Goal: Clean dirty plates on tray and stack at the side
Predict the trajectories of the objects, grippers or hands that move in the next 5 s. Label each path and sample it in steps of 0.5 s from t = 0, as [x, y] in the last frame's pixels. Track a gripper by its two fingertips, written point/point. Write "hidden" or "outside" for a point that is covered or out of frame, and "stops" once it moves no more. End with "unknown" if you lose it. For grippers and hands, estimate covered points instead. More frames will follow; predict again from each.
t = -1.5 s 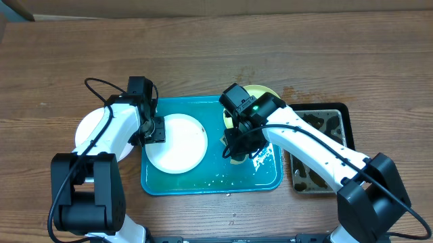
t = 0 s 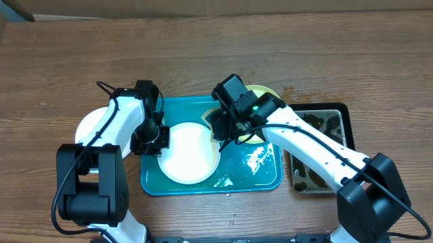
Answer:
white plate: [189, 153] [189, 153] [190, 153] [190, 154] [189, 154] [186, 143] [181, 131] [174, 122] [186, 122] [193, 120] [186, 119]
green and yellow sponge: [214, 125] [212, 134] [211, 143] [221, 141] [239, 129] [284, 118] [306, 123] [309, 138] stops
robot's left gripper: [159, 156]/[159, 156] [158, 156]/[159, 156] [160, 156]/[160, 156] [162, 157]/[162, 157] [159, 157]/[159, 157] [158, 154]/[158, 154] [150, 131]/[150, 131] [140, 125]/[140, 125] [161, 118]/[161, 118] [165, 115]/[165, 115] [164, 115]/[164, 115]
robot's right gripper: [219, 131]/[220, 131] [206, 148]/[206, 148] [214, 148]/[214, 148] [223, 148]/[224, 148] [236, 133]/[236, 133] [294, 121]/[294, 121] [314, 122]/[315, 122] [310, 145]/[311, 145] stops

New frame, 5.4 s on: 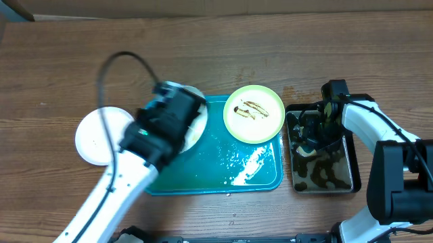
white plate: [176, 119] [122, 117] [108, 129] [106, 136] stops
yellow plate: [254, 114] [254, 114] [254, 114] [254, 114] [254, 114] [254, 114] [252, 120] [247, 128] [241, 133] [235, 139] [232, 141]
green and yellow sponge: [306, 141] [306, 141] [306, 141] [306, 141] [306, 141] [306, 141] [306, 141] [306, 138] [306, 134] [306, 129] [273, 124]
robot's left gripper: [146, 117]/[146, 117] [88, 131]/[88, 131] [78, 145]/[82, 141] [99, 131]/[114, 120] [172, 115]/[200, 110] [221, 135]/[248, 124] [231, 149]/[251, 138] [222, 154]/[229, 150] [209, 143]/[210, 143] [202, 142]/[204, 142] [203, 142]/[203, 142]
robot's right gripper: [309, 147]/[309, 147] [309, 147]/[309, 147] [309, 148]/[309, 148] [309, 148]/[309, 148] [309, 148]/[309, 148] [309, 148]/[309, 148] [309, 149]/[309, 149] [309, 149]/[309, 149] [309, 149]/[309, 149] [307, 148]/[307, 148] [278, 132]/[278, 132]

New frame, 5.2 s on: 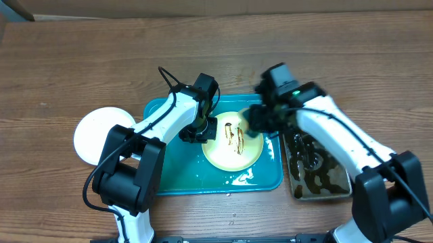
green and yellow sponge: [250, 122] [228, 124] [228, 130] [237, 136] [252, 139] [261, 139] [278, 135] [313, 126] [295, 137] [297, 139] [299, 137]
robot's right gripper: [251, 129]/[251, 129] [224, 130]/[225, 130] [223, 136]/[223, 136] [240, 142]/[240, 142] [258, 148]/[258, 148] [265, 147]/[266, 147] [284, 137]/[284, 137] [319, 130]/[319, 131] [293, 143]/[293, 144] [292, 143]/[292, 144] [299, 147]/[300, 147]

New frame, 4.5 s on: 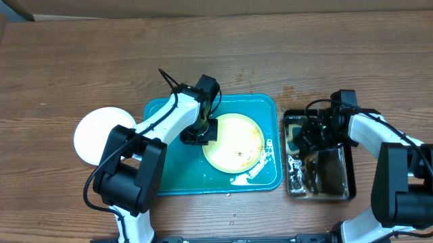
green and yellow sponge: [297, 139] [299, 137] [301, 135] [302, 132] [292, 145] [302, 141] [305, 139] [301, 139] [271, 144] [241, 150] [246, 148]
robot's right gripper: [292, 143]/[292, 144] [299, 147]/[300, 147] [290, 158]/[291, 158] [300, 138]/[300, 138] [290, 154]/[290, 154] [302, 146]/[302, 146] [309, 140]/[309, 140] [307, 144]/[308, 144] [254, 136]/[254, 136] [234, 154]/[234, 154] [250, 156]/[250, 156]

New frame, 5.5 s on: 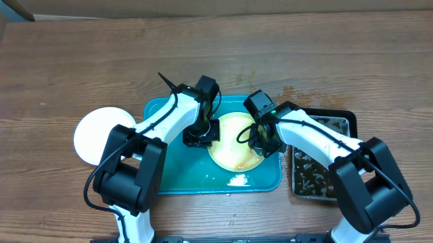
yellow plate: [237, 142] [235, 144] [223, 138] [207, 130] [189, 120] [185, 117] [181, 115] [181, 115] [181, 115] [181, 115] [171, 116]
green and yellow sponge: [260, 144] [270, 137] [302, 135] [322, 135] [305, 137] [295, 128] [288, 125] [289, 127] [298, 137] [311, 136] [314, 140]
metal pan of soapy water: [322, 157] [322, 157] [322, 157] [322, 157] [321, 157] [317, 155] [312, 155] stops
robot's left gripper: [207, 147]/[208, 147] [204, 148]/[204, 148] [201, 147]/[201, 147] [179, 130]/[179, 130] [160, 120]/[160, 120] [161, 120]/[161, 120] [157, 117]/[157, 117] [157, 117]/[157, 117] [156, 117]/[156, 117] [156, 117]/[157, 117] [150, 121]/[150, 121]
robot's right gripper: [266, 148]/[267, 148] [277, 140]/[277, 140] [317, 126]/[318, 127] [326, 141]/[327, 141] [306, 148]/[307, 149] [290, 132]/[291, 132] [285, 130]/[286, 131] [285, 131]/[286, 131] [301, 143]/[302, 143] [307, 137]/[319, 140] [307, 136]/[323, 139]

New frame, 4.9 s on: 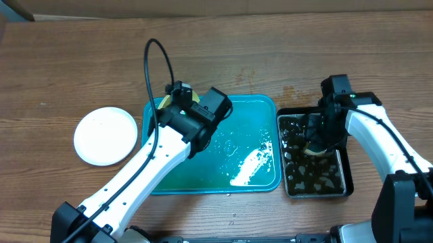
yellow plate: [178, 115] [142, 118] [106, 120] [106, 133] stops
robot's left gripper: [153, 120]/[153, 120] [116, 128]/[116, 128] [81, 142]/[82, 142] [74, 157]/[91, 137] [106, 141]/[138, 124] [106, 160]/[142, 145] [98, 176]/[138, 165] [103, 185]/[142, 174] stops
robot's right gripper: [306, 141]/[323, 144] [307, 130]/[324, 133] [307, 131]/[324, 133] [306, 130]/[324, 133] [291, 119]/[323, 123] [302, 127]/[336, 132] [319, 133]/[357, 136] [318, 133]/[356, 136] [323, 133]/[362, 136] [330, 128]/[369, 126] [322, 132]/[358, 130]

